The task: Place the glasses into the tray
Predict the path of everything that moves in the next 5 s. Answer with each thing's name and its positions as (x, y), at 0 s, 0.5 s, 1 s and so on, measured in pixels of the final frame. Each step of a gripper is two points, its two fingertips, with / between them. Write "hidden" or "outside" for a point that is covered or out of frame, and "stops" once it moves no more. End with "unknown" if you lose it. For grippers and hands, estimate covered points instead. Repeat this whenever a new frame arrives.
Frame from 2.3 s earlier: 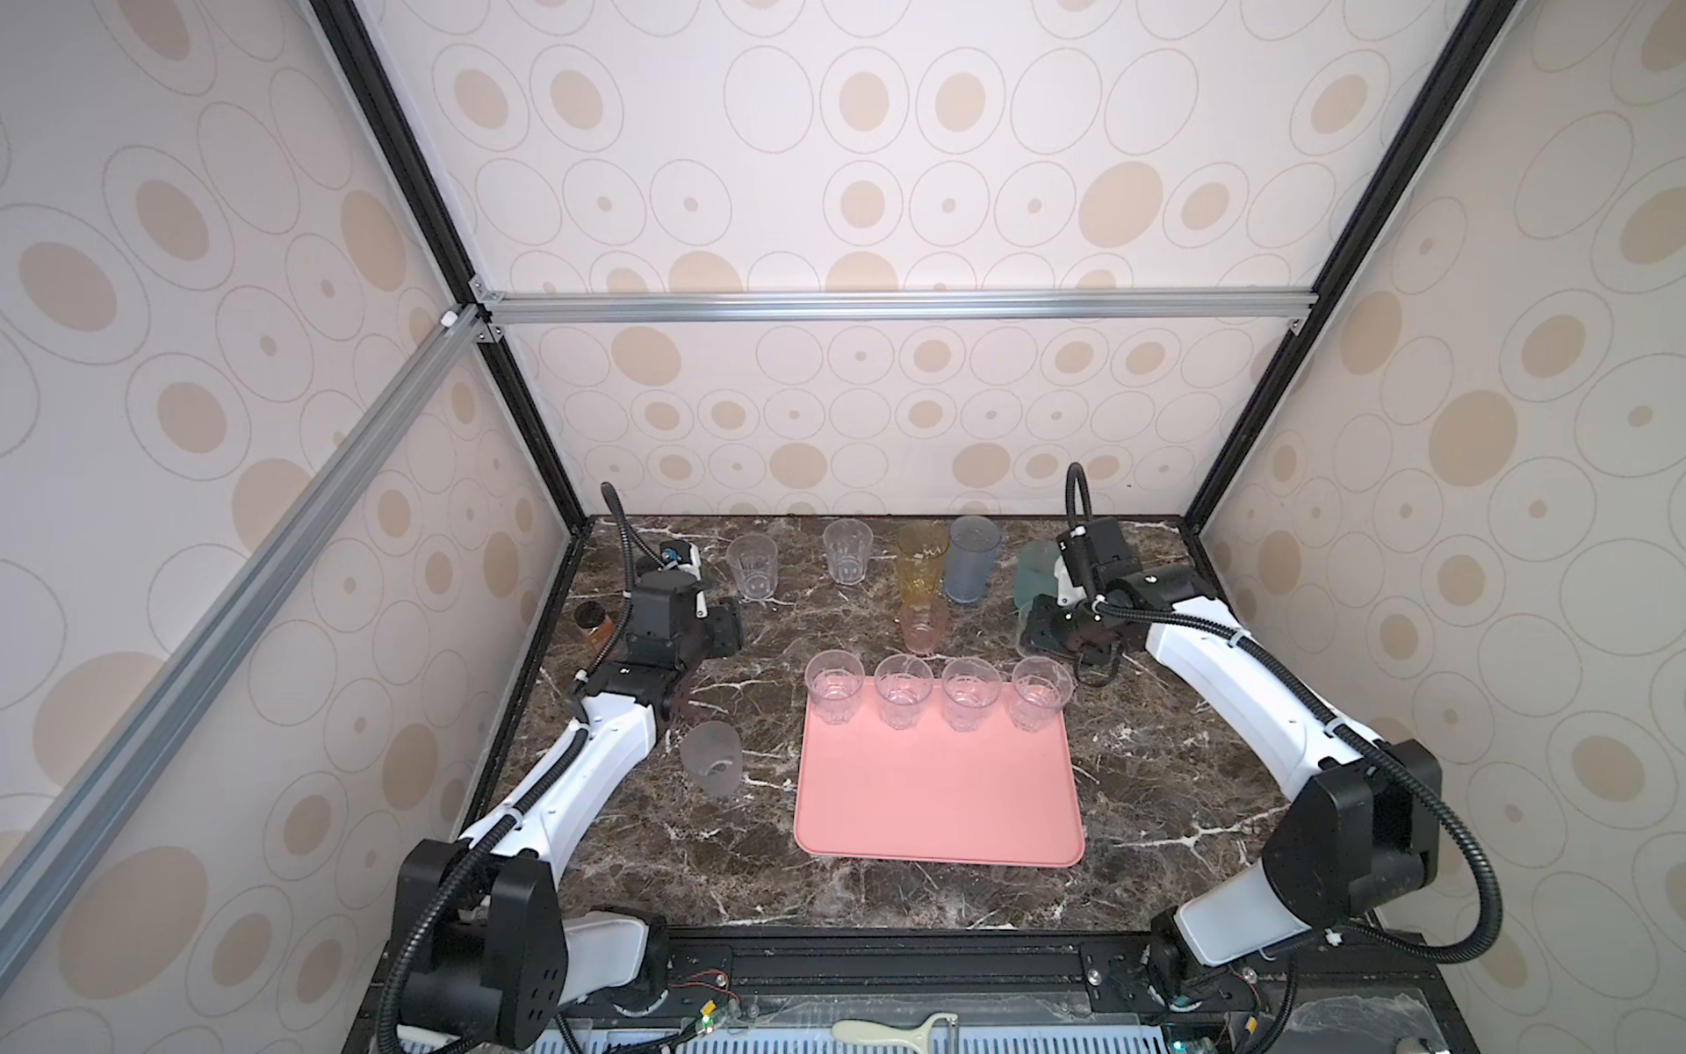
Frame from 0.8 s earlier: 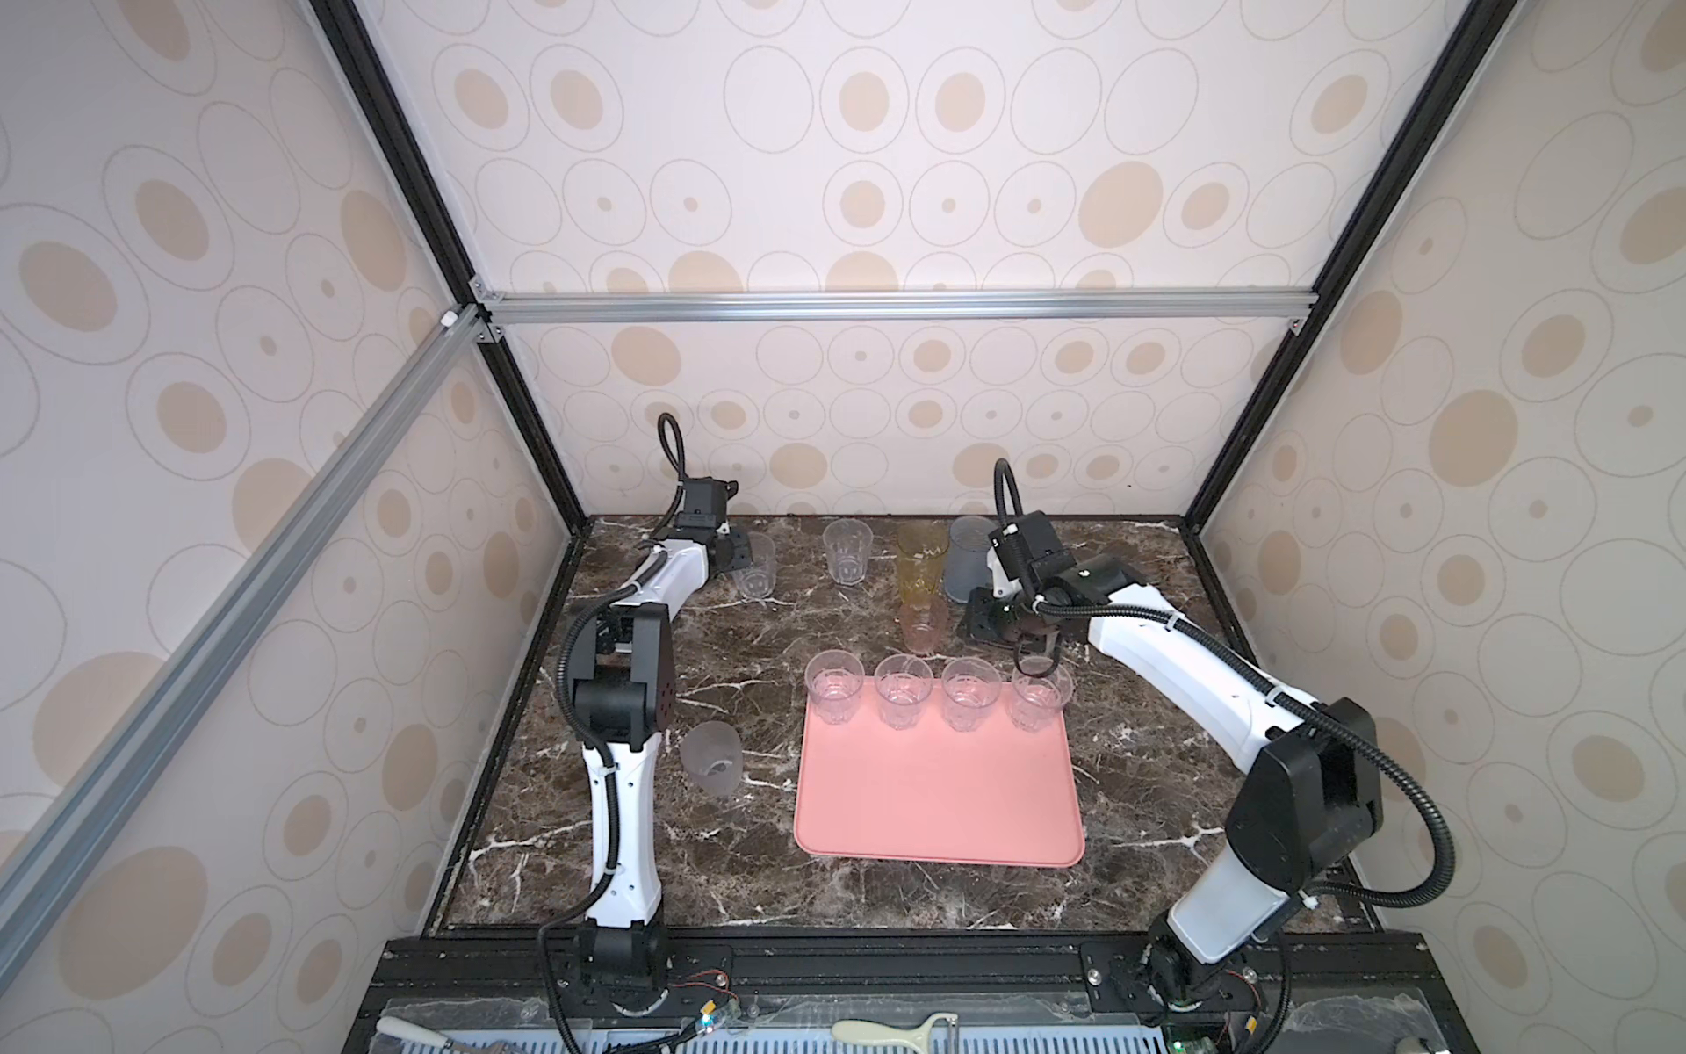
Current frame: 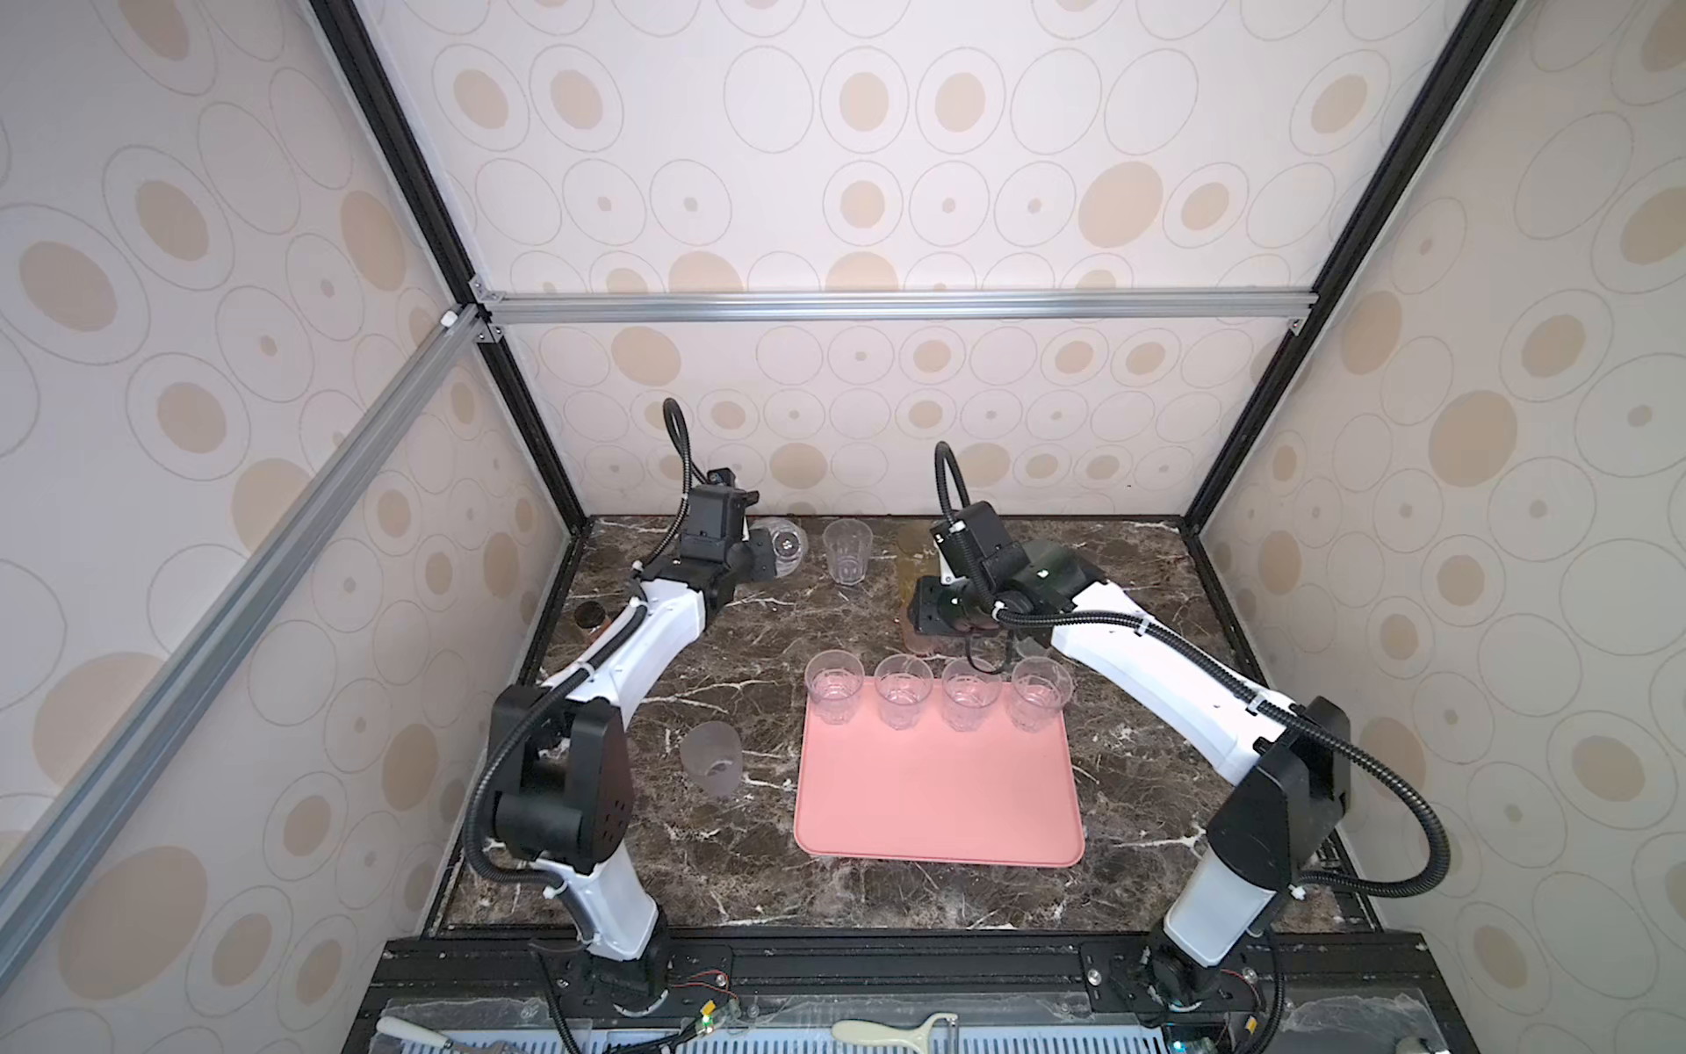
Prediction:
clear faceted glass: (777, 548) (833, 611) (843, 627) (859, 630) (859, 718) (847, 739) stops
robot's left gripper: (754, 548)/(757, 548) (812, 606)/(815, 606) (824, 619)/(830, 618) (802, 608)/(834, 603) (735, 617)/(772, 611) (731, 630)/(767, 624) (727, 627)/(763, 621) (726, 621)/(762, 615) (787, 543)/(821, 537) (811, 527)/(837, 523) (821, 534)/(839, 531)
robot's right gripper: (909, 610)/(934, 612) (844, 594)/(872, 589) (865, 602)/(875, 599) (884, 607)/(886, 606) (898, 705)/(900, 705) (865, 738)/(867, 738) (857, 736)/(858, 736) (845, 723)/(870, 721) (930, 624)/(953, 631) stops

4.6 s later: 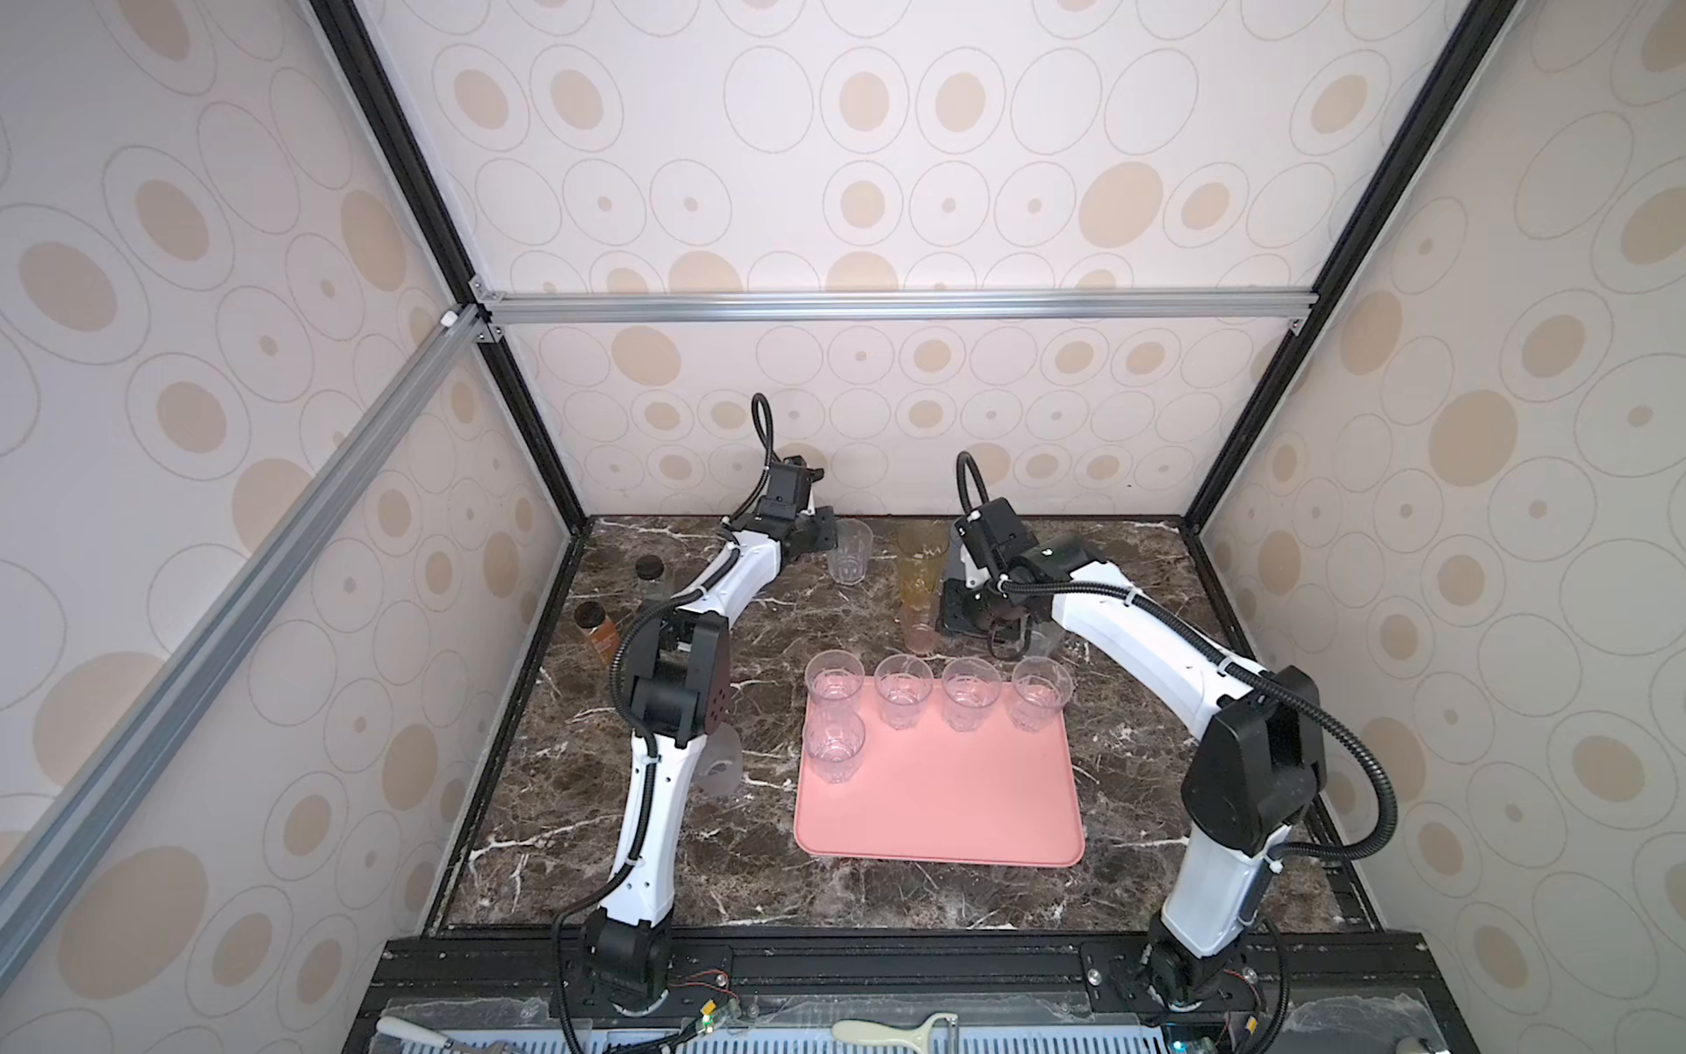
clear faceted glass: (848, 551) (848, 551) (843, 548) (830, 552) (843, 591) (867, 614) (909, 670) (908, 754) stops
robot's left gripper: (812, 529)/(837, 525) (823, 537)/(838, 535) (822, 542)/(824, 542) (803, 552)/(806, 552) (817, 584)/(819, 584) (810, 581)/(836, 575) (774, 574)/(807, 569) (771, 603)/(803, 598) (769, 606)/(801, 601) (766, 607)/(798, 602) (723, 596)/(758, 591)
robot's right gripper: (936, 624)/(959, 629) (934, 623)/(956, 628) (933, 623)/(955, 628) (875, 565)/(903, 566) (852, 575)/(870, 573) (880, 578)/(881, 578) (954, 658)/(954, 658) (943, 741)/(944, 741) (927, 725)/(928, 725) (926, 724)/(933, 723) (929, 665)/(957, 669)

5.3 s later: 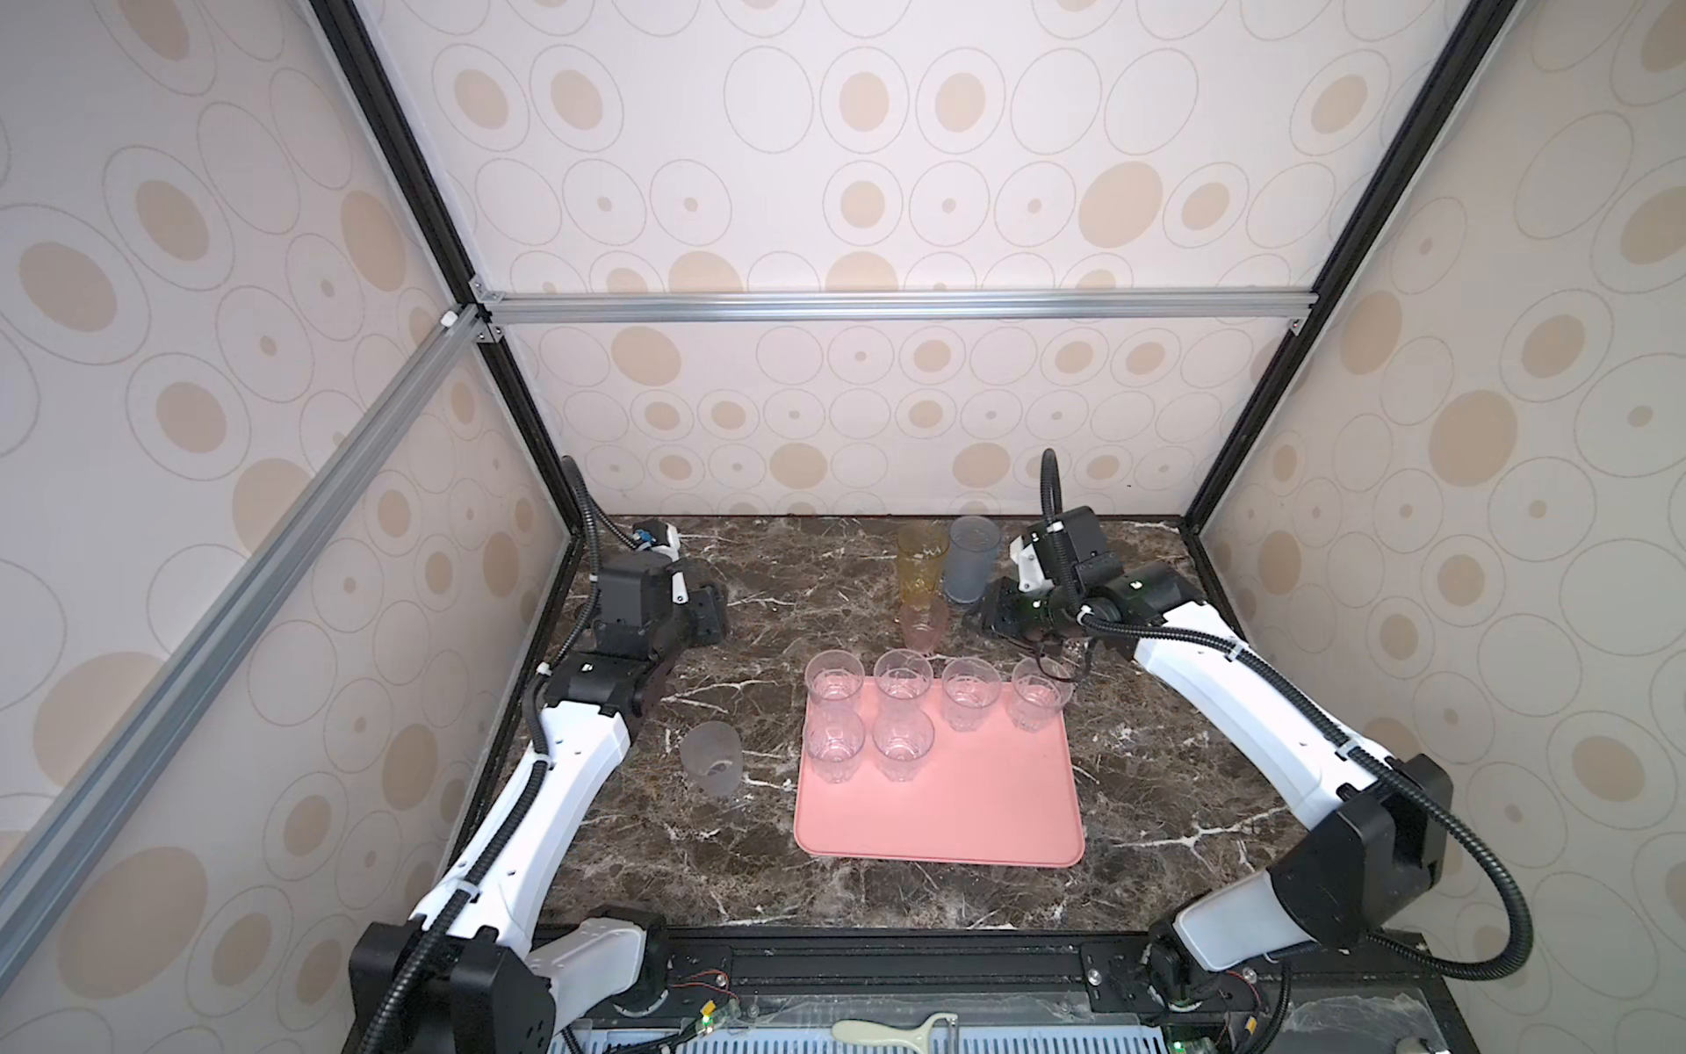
frosted glass: (714, 762) (714, 762) (714, 762) (714, 762) (713, 758) (760, 737) (904, 702) (974, 721) (967, 740) stops
robot's left gripper: (681, 598)/(722, 591) (647, 689)/(691, 672) (632, 695)/(675, 674) (623, 685)/(669, 665) (623, 683)/(669, 663) (591, 622)/(641, 605) (714, 567)/(766, 568) (852, 637)/(898, 657) stops
robot's right gripper: (964, 620)/(989, 631) (910, 634)/(934, 641) (762, 693)/(790, 690) (716, 728)/(740, 723) (724, 734)/(738, 731) (742, 711)/(743, 711) (940, 629)/(941, 629) (1026, 731)/(1027, 731) (997, 733)/(998, 733) (997, 733)/(999, 733) (988, 732)/(1012, 730)

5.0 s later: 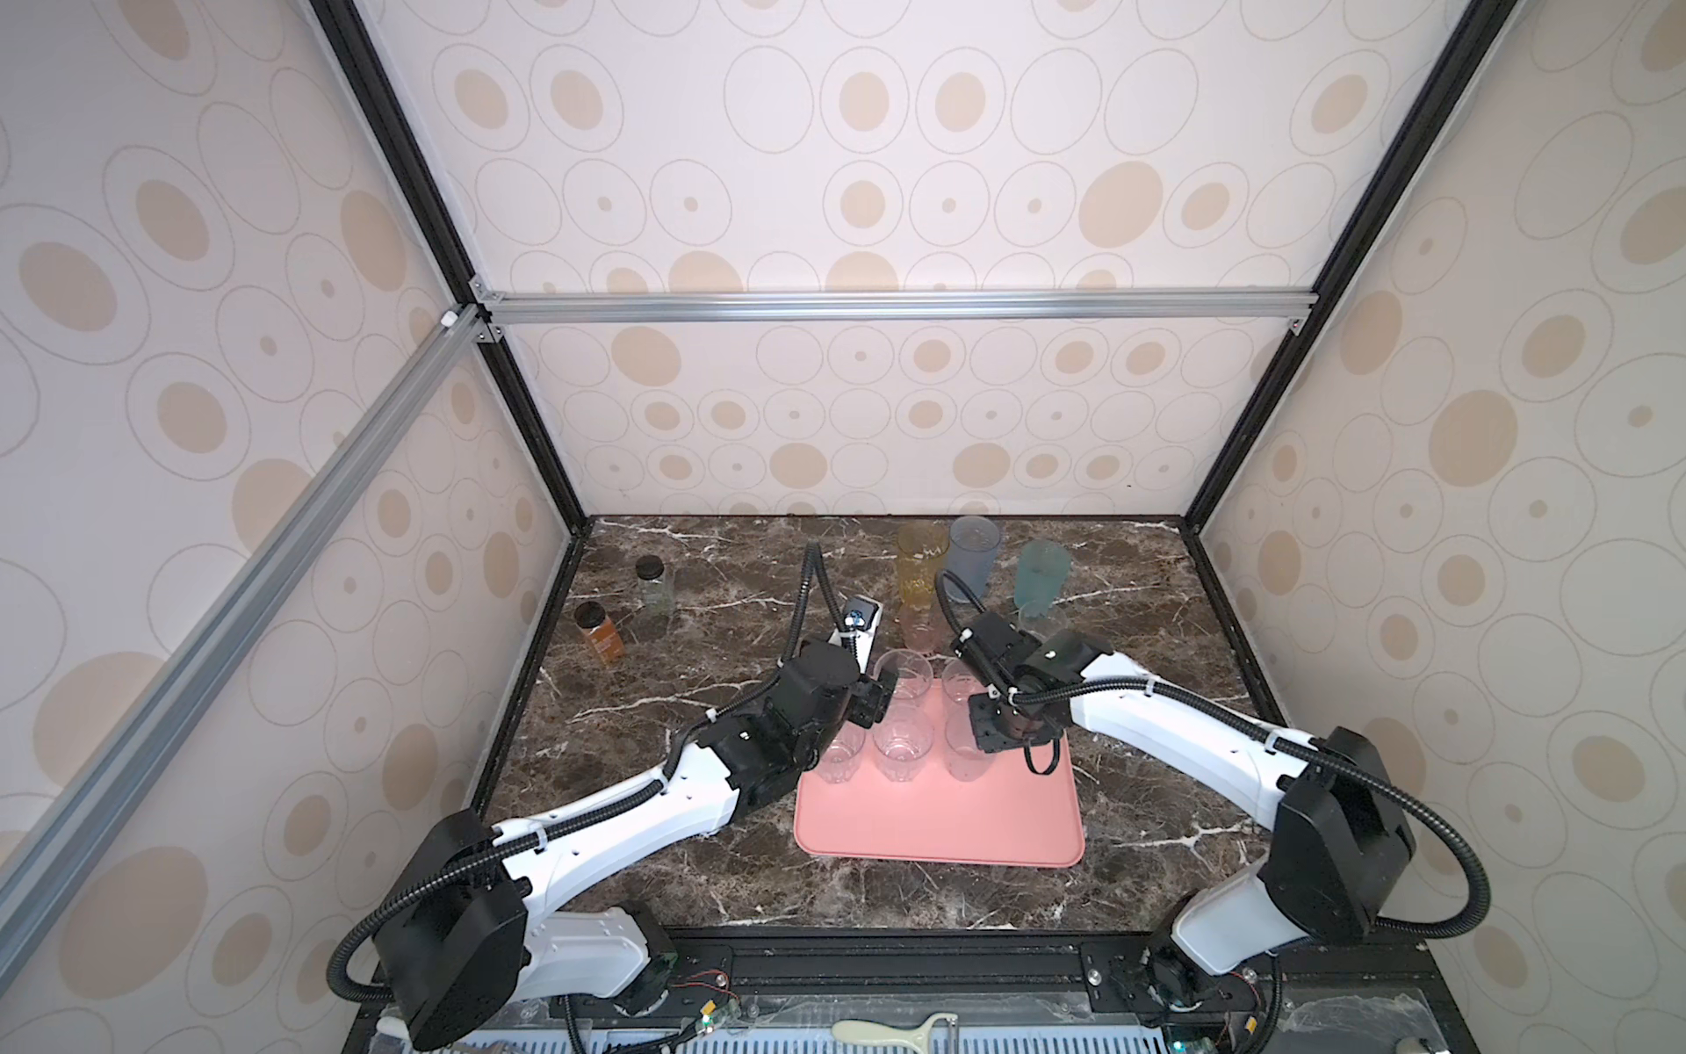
small clear glass: (1035, 635) (1035, 635) (1035, 635) (1035, 635) (1059, 612) (1083, 618) (1092, 710) (1055, 747) (1039, 745) stops
robot's left gripper: (843, 636)/(891, 657) (878, 576)/(926, 595) (945, 582)/(987, 604) (948, 587)/(989, 610) (943, 572)/(986, 596) (907, 548)/(955, 571) (865, 582)/(914, 605) (849, 604)/(898, 627) (844, 601)/(894, 623) (840, 600)/(891, 621) (801, 552)/(855, 569)
robot's right gripper: (988, 732)/(1012, 730) (1052, 632)/(1075, 640) (1066, 627)/(1086, 637) (1059, 630)/(1066, 634) (1084, 617)/(1085, 617) (1122, 608)/(1123, 609) (1141, 709)/(1142, 709) (1079, 752)/(1079, 752) (1068, 748)/(1068, 748) (1062, 741)/(1079, 742) (1047, 621)/(1068, 624)

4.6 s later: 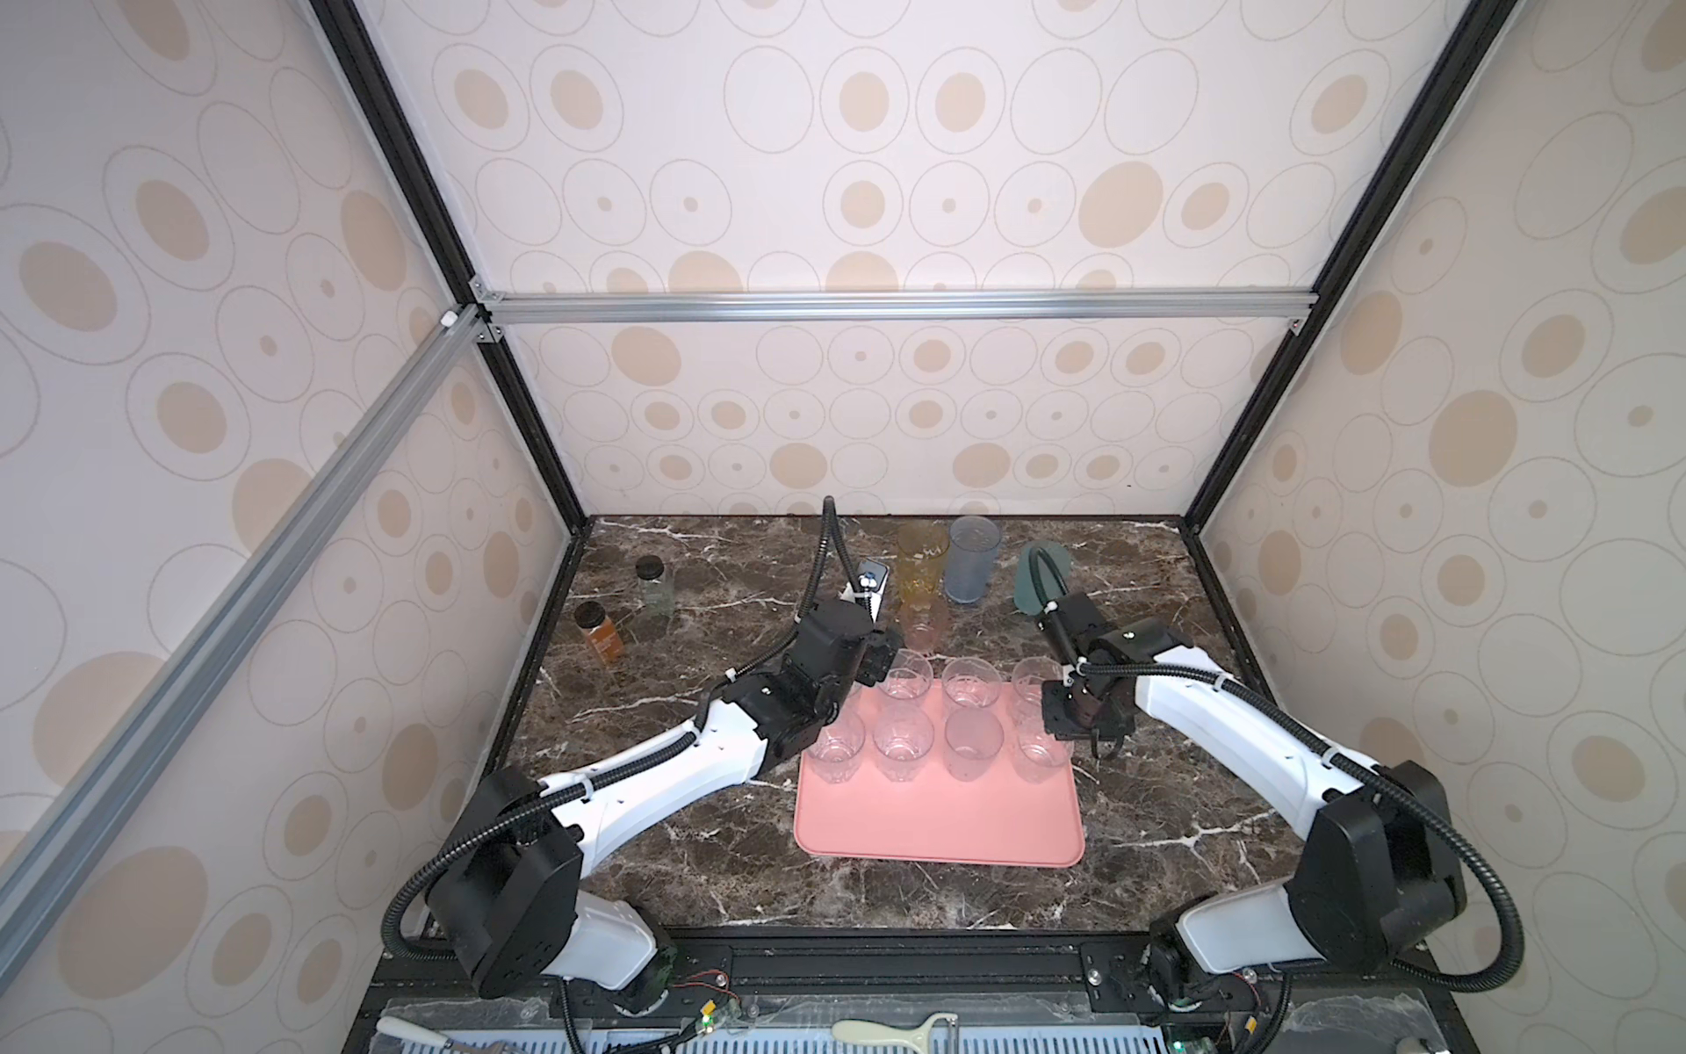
tall yellow glass: (917, 564) (917, 564) (917, 564) (917, 564) (917, 564) (918, 564) (919, 564) (912, 563) (884, 559) (857, 569) (852, 575)
robot's left gripper: (837, 598)/(888, 620) (795, 541)/(847, 555) (856, 493)/(892, 494) (889, 520)/(922, 523) (898, 533)/(920, 537) (899, 533)/(912, 536) (903, 535)/(907, 535) (891, 534)/(892, 535) (855, 528)/(856, 528) (820, 561)/(821, 561) (819, 567)/(820, 567)
robot's right gripper: (1061, 728)/(1081, 728) (1036, 605)/(1055, 609) (1008, 600)/(1025, 606) (1012, 610)/(1029, 615) (1011, 613)/(1028, 618) (1010, 617)/(1027, 622) (1010, 618)/(1026, 624) (1010, 619)/(1027, 624) (1007, 616)/(1023, 622) (961, 598)/(977, 602) (904, 566)/(925, 568)

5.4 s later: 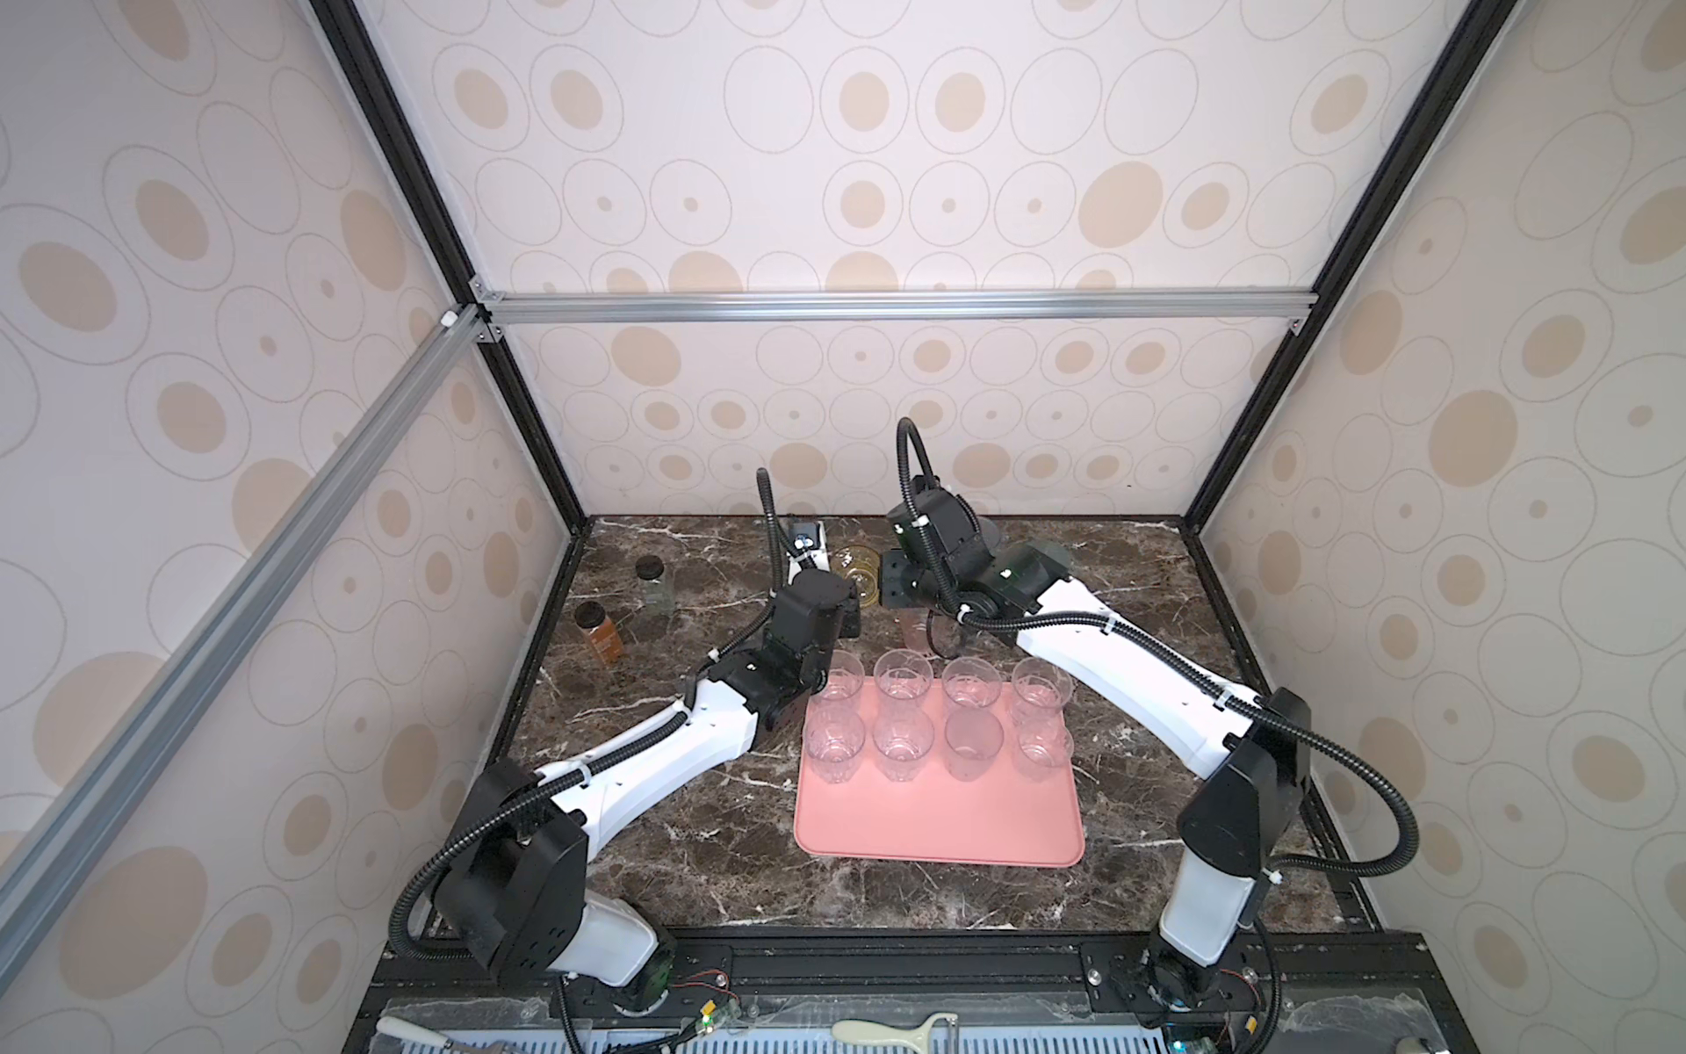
tall yellow glass: (856, 577) (857, 575) (861, 564) (869, 537) (857, 594) (822, 736) (839, 792) stops
robot's left gripper: (827, 572)/(829, 572) (833, 573)/(834, 573) (827, 565)/(851, 563) (789, 539)/(832, 534) (721, 562)/(766, 557) (683, 601)/(728, 594) (686, 620)/(730, 614) (690, 619)/(734, 614) (694, 620)/(737, 614) (698, 610)/(741, 605) (785, 550)/(832, 562)
robot's right gripper: (885, 565)/(907, 565) (877, 558)/(895, 558) (889, 553)/(893, 553) (894, 524)/(897, 523) (889, 578)/(892, 578) (843, 709)/(845, 707) (864, 770)/(866, 768) (855, 769)/(858, 767) (850, 772)/(858, 767) (842, 714)/(866, 703) (947, 566)/(979, 568)

